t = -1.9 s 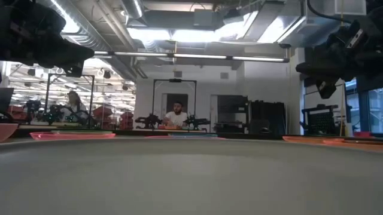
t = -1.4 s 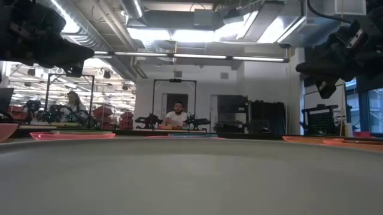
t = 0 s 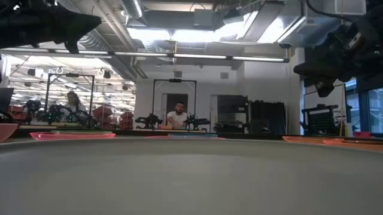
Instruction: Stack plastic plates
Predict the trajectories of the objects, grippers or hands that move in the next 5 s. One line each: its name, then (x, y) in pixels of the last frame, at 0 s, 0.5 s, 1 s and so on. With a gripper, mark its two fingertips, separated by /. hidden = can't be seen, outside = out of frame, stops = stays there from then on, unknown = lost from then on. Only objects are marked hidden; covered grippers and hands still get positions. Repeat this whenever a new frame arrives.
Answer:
green plate: hidden hidden hidden hidden hidden hidden hidden (332, 29) (285, 67) (238, 106) (199, 138)
robot's right gripper: (294, 67)/(294, 67) (304, 60)/(304, 60) (335, 81)/(327, 88) (378, 86)/(360, 102) outside/(382, 134) outside outside (317, 47)/(316, 48) (248, 62)/(248, 62) (220, 87)/(221, 87) (212, 97)/(212, 99)

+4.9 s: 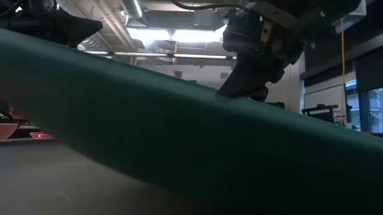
green plate: (200, 137) (195, 143) (191, 137) (191, 134) (191, 140) (191, 138) stops
opaque salmon plate: (5, 132) hidden hidden hidden hidden hidden hidden hidden hidden hidden (51, 54)
robot's left gripper: (102, 24)/(102, 24) (102, 24)/(102, 24) (118, 36)/(117, 35) (114, 65)/(112, 59) (46, 46)/(32, 31) outside outside outside outside outside (0, 41)/outside
robot's right gripper: (214, 96)/(214, 97) (216, 89)/(216, 96) (256, 51)/(250, 57) (255, 48)/(249, 54) (236, 5)/(231, 13) (237, 11)/(232, 18) (234, 14)/(230, 19) (234, 13)/(230, 18) stops

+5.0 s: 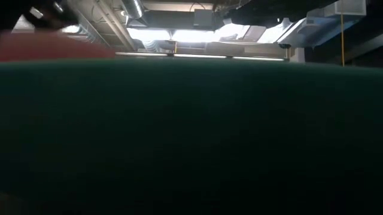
opaque salmon plate: (51, 54) (95, 53) (139, 53) (165, 60) (162, 79) hidden hidden hidden hidden hidden hidden
robot's left gripper: (0, 41)/outside outside (79, 37)/(75, 35) (83, 50)/(71, 46) outside (130, 17)/(123, 11) (133, 52)/(130, 48) (141, 61)/(140, 57) (144, 63)/(144, 60) stops
robot's right gripper: (233, 10)/(229, 16) outside outside outside outside (251, 1)/(248, 9) (304, 80)/(302, 83) (346, 124)/(347, 123) (350, 142)/(351, 140) (350, 143)/(350, 143) (326, 115)/(326, 115)

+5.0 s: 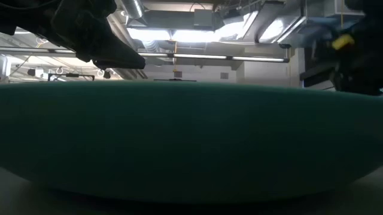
translucent orange plate: hidden (267, 79) (212, 55) (198, 67) hidden hidden hidden hidden hidden hidden hidden
robot's right gripper: (326, 115)/(326, 115) (275, 60)/(275, 60) (239, 14)/(239, 14) (235, 46)/(235, 46) (246, 39)/(230, 53) (259, 35)/(241, 49) (270, 62)/(263, 64) (287, 118)/(288, 114) (299, 135)/(302, 130) (302, 139)/(304, 137) (299, 138)/(299, 138)

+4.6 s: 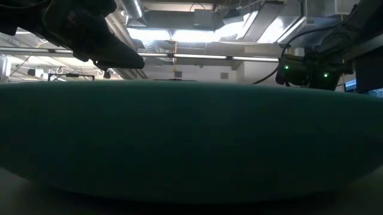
translucent orange plate with label: hidden hidden hidden (247, 76) (227, 45) (220, 55) (207, 38) (195, 60) hidden hidden hidden
robot's left gripper: (143, 63)/(141, 60) (143, 63)/(141, 60) (143, 63)/(141, 60) (143, 63)/(141, 59) (143, 63)/(142, 60) (143, 63)/(142, 60) (143, 63)/(142, 60) (143, 63)/(142, 59) (139, 63)/(136, 59) (82, 114)/(77, 115) (81, 131)/(77, 134)
robot's right gripper: (302, 138)/(303, 137) (295, 137)/(295, 137) (273, 121)/(273, 121) (258, 58)/(258, 58) (268, 1)/(268, 1) (258, 36)/(258, 36) outside (256, 26)/(242, 36) (270, 24)/(250, 37) (257, 78)/(247, 80) (254, 77)/(245, 78)

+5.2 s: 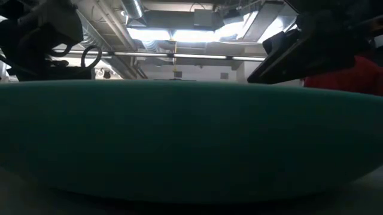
robot's left gripper: (77, 136)/(74, 139) (92, 121)/(92, 121) (104, 34)/(103, 34) outside (125, 15)/(119, 12) (150, 36)/(138, 27) (166, 84)/(168, 82) (151, 131)/(154, 131) (158, 134)/(160, 133) (167, 143)/(170, 142) (165, 138)/(165, 138)
robot's right gripper: (253, 77)/(245, 78) (251, 77)/(243, 78) (251, 77)/(243, 78) (251, 76)/(243, 78) (251, 76)/(243, 78) (250, 77)/(243, 78) (241, 81)/(236, 81) (238, 92)/(233, 91) (238, 101)/(233, 99) stops

